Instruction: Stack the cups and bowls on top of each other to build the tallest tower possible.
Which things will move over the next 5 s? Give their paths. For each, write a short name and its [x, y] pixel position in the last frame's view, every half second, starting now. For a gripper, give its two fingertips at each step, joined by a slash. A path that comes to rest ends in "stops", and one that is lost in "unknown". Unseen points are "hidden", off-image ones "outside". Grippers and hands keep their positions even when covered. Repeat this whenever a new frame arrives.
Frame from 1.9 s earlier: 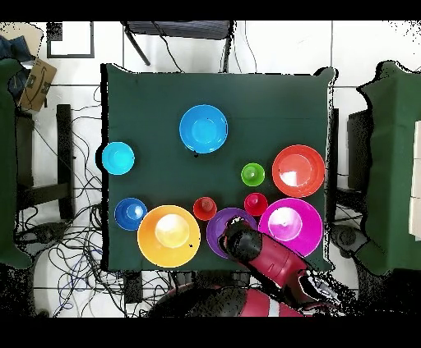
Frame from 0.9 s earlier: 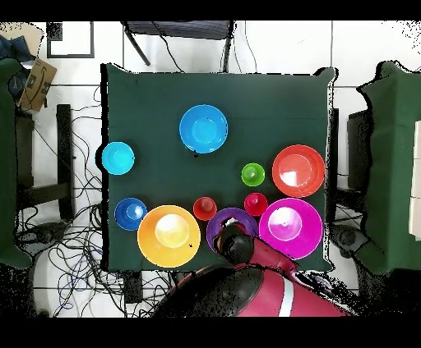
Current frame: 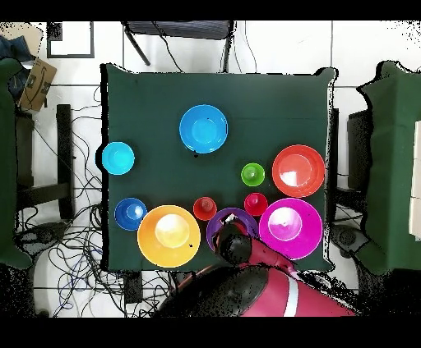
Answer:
gripper: [232, 218]/[238, 228] [233, 217]/[239, 227] [231, 215]/[237, 224] [229, 216]/[235, 226] [226, 216]/[232, 225] [223, 213]/[229, 223] [224, 210]/[231, 220] [224, 210]/[231, 220] [224, 210]/[230, 220] [220, 213]/[227, 223] [220, 213]/[227, 223]

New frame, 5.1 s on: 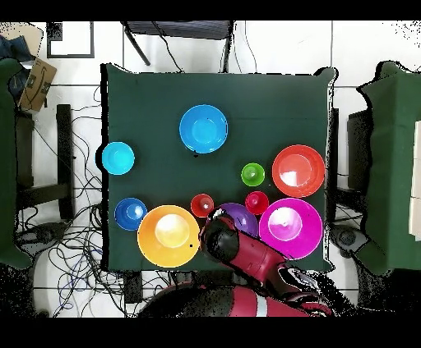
purple bowl: [232, 228] [232, 228] [232, 228] [232, 228] [232, 227] [232, 227] [231, 225] [231, 223] [230, 219] [230, 217] [230, 215]
orange-red cup: [202, 206] [202, 206] [202, 206] [202, 206] [202, 205] [201, 204] [200, 202] [200, 198] [198, 188] [198, 178] [204, 176]
crimson cup: [257, 203] [257, 203] [257, 203] [257, 202] [257, 202] [258, 202] [258, 201] [259, 199] [261, 197] [262, 195] [264, 193]
gripper: [221, 213]/[228, 222] [222, 212]/[229, 222] [224, 212]/[231, 221] [226, 210]/[233, 220] [224, 210]/[231, 219] [223, 209]/[230, 219] [224, 205]/[231, 215] [226, 202]/[233, 212] [226, 198]/[233, 207] [223, 195]/[230, 205] [222, 194]/[229, 203]

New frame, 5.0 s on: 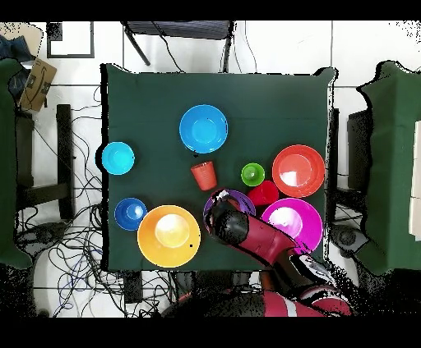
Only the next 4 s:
gripper: [223, 194]/[229, 204] [220, 189]/[227, 198] [217, 181]/[224, 190] [215, 174]/[223, 183] [214, 180]/[223, 188] [218, 182]/[227, 190] [225, 185]/[234, 194] [225, 197]/[234, 206] [225, 200]/[233, 208]

